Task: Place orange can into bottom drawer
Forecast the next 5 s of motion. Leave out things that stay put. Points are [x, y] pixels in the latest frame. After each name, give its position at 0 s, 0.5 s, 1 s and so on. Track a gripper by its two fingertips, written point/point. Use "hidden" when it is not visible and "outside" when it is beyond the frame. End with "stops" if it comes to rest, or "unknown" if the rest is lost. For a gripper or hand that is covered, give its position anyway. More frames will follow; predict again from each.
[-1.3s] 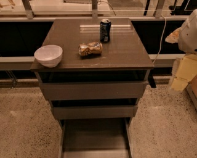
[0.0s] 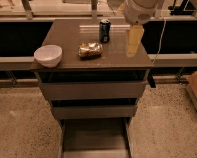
crushed orange can: [91, 50] [91, 50] [91, 50] [91, 51] [91, 50] [94, 48] [109, 54] [124, 69] [127, 86] [126, 98] [112, 110]
robot gripper: [130, 56]/[118, 11] [116, 56]/[102, 19] [101, 56]/[87, 27] [95, 59]/[84, 39] [92, 59]/[86, 45] [95, 57]/[89, 44] [108, 64]/[102, 49] [122, 79]/[116, 63] [125, 95]/[120, 80] [123, 106]/[120, 91] [107, 116]/[107, 103]

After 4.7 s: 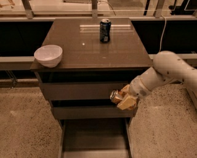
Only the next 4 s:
crushed orange can: [123, 100] [106, 115] [95, 124] [92, 129] [94, 132] [96, 135] [98, 138] [99, 142] [99, 144]
robot gripper: [119, 108]/[118, 94] [102, 121]/[102, 108] [90, 129]/[92, 118] [87, 134]/[90, 123] [89, 137]/[92, 126] [91, 140]/[94, 130] [94, 142]/[96, 132] [94, 146]/[97, 136] [94, 148]/[97, 138]

